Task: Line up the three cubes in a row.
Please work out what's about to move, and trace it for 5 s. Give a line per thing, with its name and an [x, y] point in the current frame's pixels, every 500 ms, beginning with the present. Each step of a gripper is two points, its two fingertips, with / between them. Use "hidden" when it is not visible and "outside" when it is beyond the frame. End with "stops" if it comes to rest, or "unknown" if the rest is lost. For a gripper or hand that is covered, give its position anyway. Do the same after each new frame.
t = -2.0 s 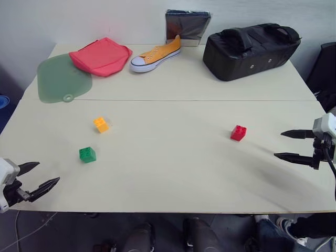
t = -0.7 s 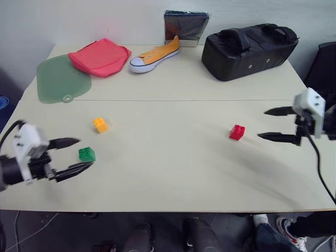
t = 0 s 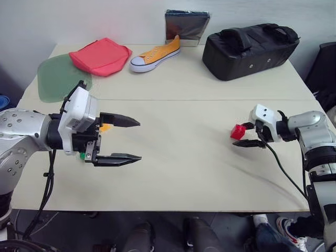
red cube: [238, 132] [229, 139] [229, 169] [227, 187] [226, 187] [225, 186] [226, 187] [227, 187] stops
green cube: [87, 155] [87, 155] hidden hidden hidden [89, 154] [90, 153] [90, 153] [98, 152] [129, 154] [167, 175]
yellow cube: [101, 124] hidden hidden [104, 124] [104, 124] [103, 124] [104, 123] [104, 123] [105, 123] [105, 123] [108, 122]
left gripper: [141, 124]/[142, 158] [147, 134]/[145, 167] [154, 147]/[147, 182] [160, 155]/[150, 191] [150, 152]/[145, 185] [106, 146]/[116, 169] [99, 146]/[113, 160] [91, 146]/[109, 150] [97, 148]/[112, 149] [138, 149]/[143, 159] [177, 174]/[177, 186]
right gripper: [238, 127]/[232, 143] [229, 133]/[226, 145] [226, 163]/[226, 177] [223, 180]/[224, 194] [222, 169]/[226, 196] [223, 132]/[228, 163] [217, 132]/[222, 163] [211, 132]/[217, 164] [207, 134]/[213, 166] [212, 148]/[219, 180] [226, 173]/[233, 206]

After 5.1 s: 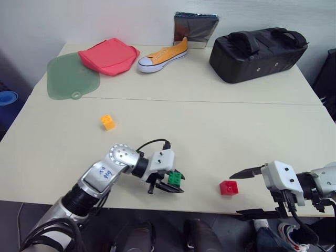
green cube: [175, 180] [184, 183] [188, 188] stops
yellow cube: [109, 122] [109, 122] [109, 122] [109, 122] [104, 123] [106, 123] [106, 122] [105, 122] [105, 122] [121, 151] [135, 175]
left gripper: [185, 178]/[184, 192] [193, 180]/[193, 192] [196, 185]/[197, 198] [193, 180]/[192, 207] [145, 169]/[146, 194] [112, 148]/[119, 171] [94, 124]/[106, 144] [103, 113]/[113, 128] [104, 117]/[112, 128] [123, 145]/[126, 159] [139, 169]/[138, 184]
right gripper: [229, 177]/[236, 212] [235, 175]/[240, 208] [236, 175]/[242, 208] [233, 172]/[238, 205] [228, 157]/[234, 190] [222, 150]/[228, 181] [217, 146]/[223, 176] [217, 147]/[220, 177] [217, 146]/[219, 177] [216, 148]/[219, 180] [216, 150]/[219, 182]

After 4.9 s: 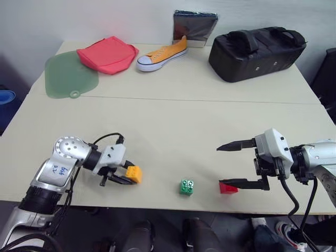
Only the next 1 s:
yellow cube: [134, 174] [139, 177] [144, 180]
left gripper: [138, 168]/[136, 183] [144, 171]/[142, 186] [149, 174]/[146, 188]

